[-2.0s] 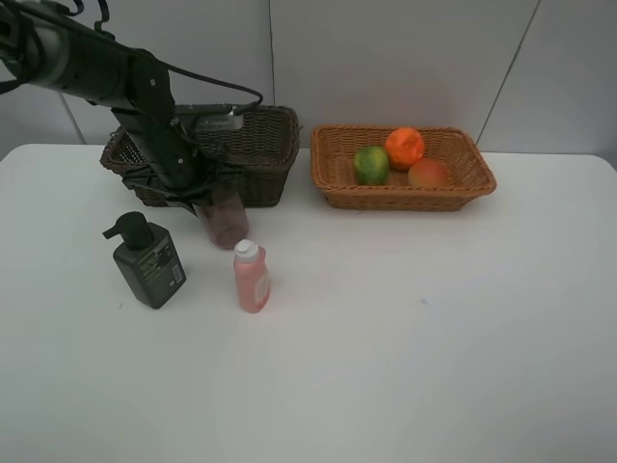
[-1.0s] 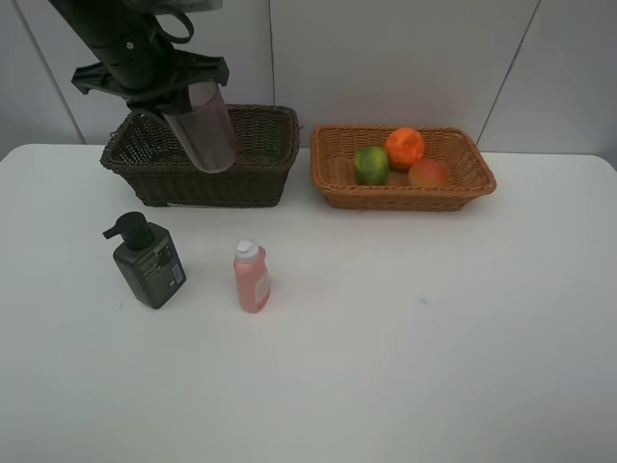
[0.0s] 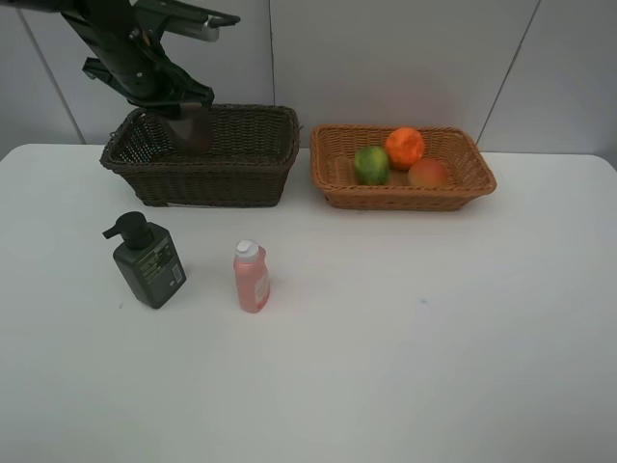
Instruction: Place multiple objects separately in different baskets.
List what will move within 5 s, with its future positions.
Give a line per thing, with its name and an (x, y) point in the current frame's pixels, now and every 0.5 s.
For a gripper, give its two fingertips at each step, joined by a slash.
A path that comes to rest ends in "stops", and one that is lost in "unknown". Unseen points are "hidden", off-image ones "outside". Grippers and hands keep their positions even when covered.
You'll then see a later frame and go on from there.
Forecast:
translucent purple cup: (187, 123) (204, 133) (217, 144) (218, 146) (228, 158) hidden hidden hidden hidden hidden (228, 158)
pink bottle with white cap: (252, 277) (252, 277) (252, 277) (252, 277) (252, 277) (252, 277) (252, 277) (252, 277) (247, 275) (237, 241) (218, 151)
black robot gripper: (166, 119)/(177, 117) (183, 126)/(193, 125) (186, 124)/(208, 125) (158, 93)/(213, 98) (188, 122)/(251, 128) (220, 213)/(286, 235) (216, 243)/(275, 267) (231, 263)/(268, 278) (235, 269)/(261, 280) (226, 235)/(251, 245) (205, 143)/(234, 152)

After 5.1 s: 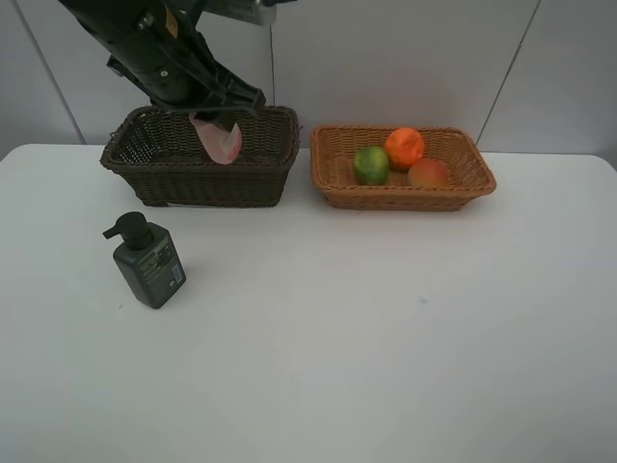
pink bottle with white cap: (213, 129) (137, 107) (132, 122) (154, 146) (162, 154) stops
black robot gripper: (201, 121)/(229, 130) (124, 100)/(149, 108) (116, 114)/(148, 119) (134, 133)/(177, 137) (132, 137)/(188, 143) (118, 132)/(189, 141) (93, 162)/(171, 175) (73, 200)/(155, 214) (67, 241)/(147, 251) (62, 233)/(144, 245) (63, 220)/(141, 232)

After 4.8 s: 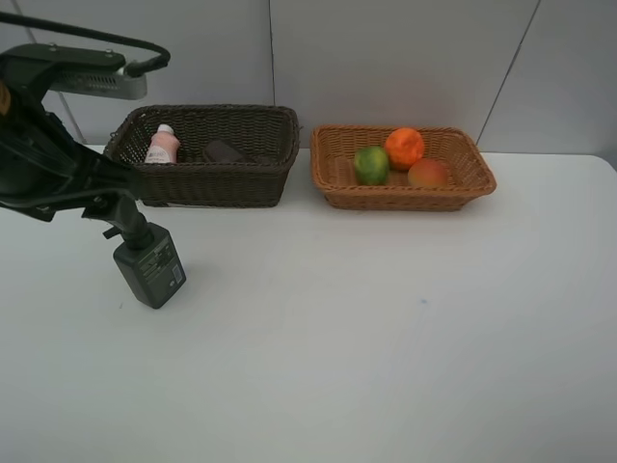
translucent purple cup: (228, 158) (228, 158) (228, 158) (228, 158) (228, 158) (228, 158) (228, 158) (229, 158) (238, 156) (247, 154) (256, 152)
dark green pump bottle: (148, 261) (148, 261) (148, 261) (148, 264) (148, 265) (143, 247) (153, 141) (152, 82) (170, 109) (188, 136) (205, 163)
black robot gripper: (46, 221)/(132, 233) (81, 219)/(151, 231) (101, 231)/(175, 241) (127, 239)/(180, 245) (136, 240)/(174, 244) (130, 222)/(169, 226) (135, 112)/(179, 116) (129, 54)/(168, 57) (127, 70)/(172, 71) (125, 86)/(177, 85) (122, 102)/(181, 99)

